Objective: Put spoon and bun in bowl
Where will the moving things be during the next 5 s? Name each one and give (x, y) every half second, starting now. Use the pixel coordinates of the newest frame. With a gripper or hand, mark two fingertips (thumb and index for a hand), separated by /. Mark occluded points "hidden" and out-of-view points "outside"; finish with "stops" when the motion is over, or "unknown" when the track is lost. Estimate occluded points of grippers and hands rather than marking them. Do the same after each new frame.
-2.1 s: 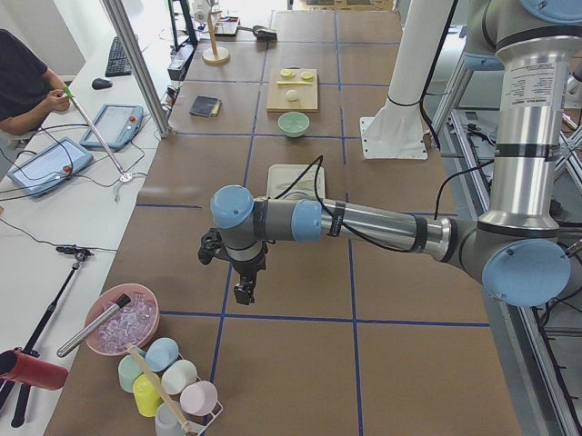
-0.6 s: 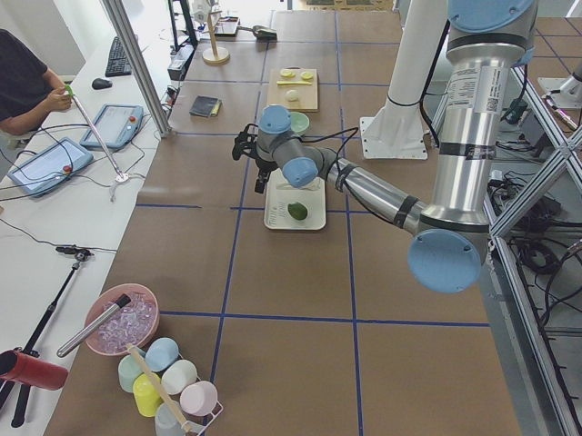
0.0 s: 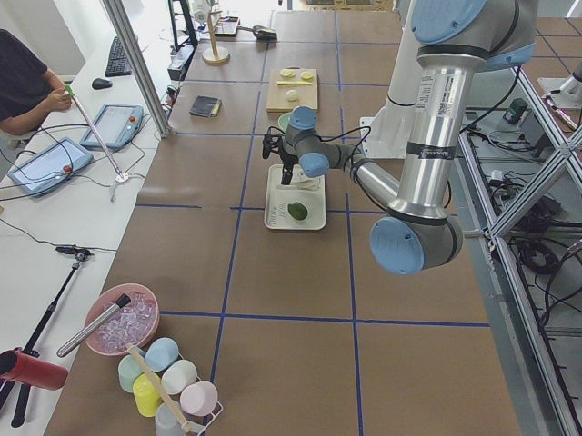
white spoon: (288, 185) (288, 185) (288, 185) (288, 185) (288, 183) (287, 170) (281, 143) (279, 127) (281, 127) stops
left gripper: (284, 183)/(288, 184) (287, 186)/(291, 185) (288, 187)/(292, 185) (289, 187)/(292, 185) (289, 184)/(291, 183) (287, 172)/(290, 170) (283, 145)/(286, 143) (281, 129)/(284, 127) stops
right gripper: outside outside outside outside outside (274, 17)/(276, 15) (273, 40)/(276, 38) (275, 59)/(278, 57) (281, 74)/(285, 71) (287, 88)/(291, 86) (290, 95)/(294, 92)
hand on the left: (65, 89)/(71, 95) (65, 91)/(71, 97) (49, 82)/(54, 85) (21, 66)/(23, 63) (1, 55)/(2, 48) (3, 57)/(5, 50) (3, 58)/(6, 51) (4, 58)/(7, 51) (4, 57)/(6, 49) stops

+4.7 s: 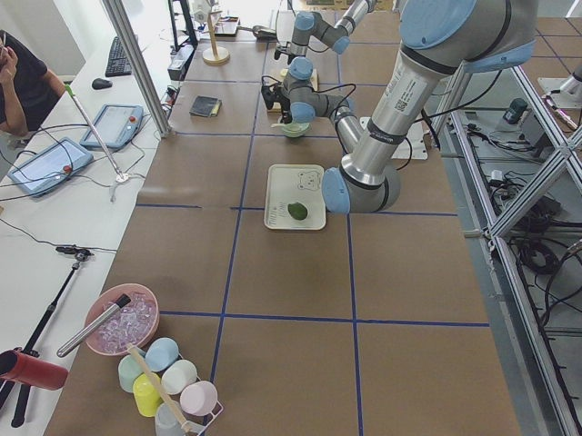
white bun: hidden hidden hidden hidden (286, 106) (287, 109) (296, 121) stops
left gripper: (284, 126)/(287, 124) (276, 129)/(280, 128) (268, 133)/(273, 132) (258, 146)/(262, 145) (244, 172)/(249, 173) (235, 193)/(239, 195) (231, 213)/(235, 214) (229, 229)/(234, 231) (233, 255)/(240, 257) (238, 282)/(245, 283) (241, 302)/(249, 302)
right gripper: (290, 94)/(294, 92) (290, 95)/(293, 92) (289, 96)/(293, 93) (288, 99)/(291, 97) (285, 105)/(288, 103) (285, 110)/(288, 108) (286, 111)/(289, 109) (285, 105)/(288, 103) (279, 76)/(282, 74) (273, 47)/(276, 46) (269, 26)/(272, 25)
hand on the left: (5, 54)/(5, 47) (4, 54)/(5, 47) (4, 54)/(5, 47) (4, 54)/(4, 46) (4, 54)/(4, 46) (5, 56)/(5, 49) (30, 64)/(34, 61) (48, 64)/(55, 65) (55, 59)/(62, 61) (63, 54)/(69, 58) (59, 49)/(63, 52)

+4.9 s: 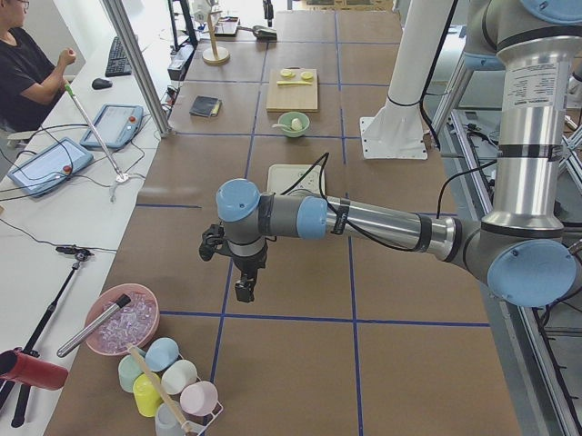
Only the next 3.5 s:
left gripper: (241, 301)/(248, 302) (241, 304)/(249, 305) (242, 307)/(250, 308) (250, 316)/(258, 317) (256, 323)/(264, 324) stops
hand on the left: (69, 51)/(74, 55) (35, 45)/(37, 42) (2, 38)/(1, 29) (11, 43)/(14, 39) (17, 46)/(20, 44) (12, 41)/(13, 38) (7, 36)/(5, 31) (5, 34)/(0, 27)

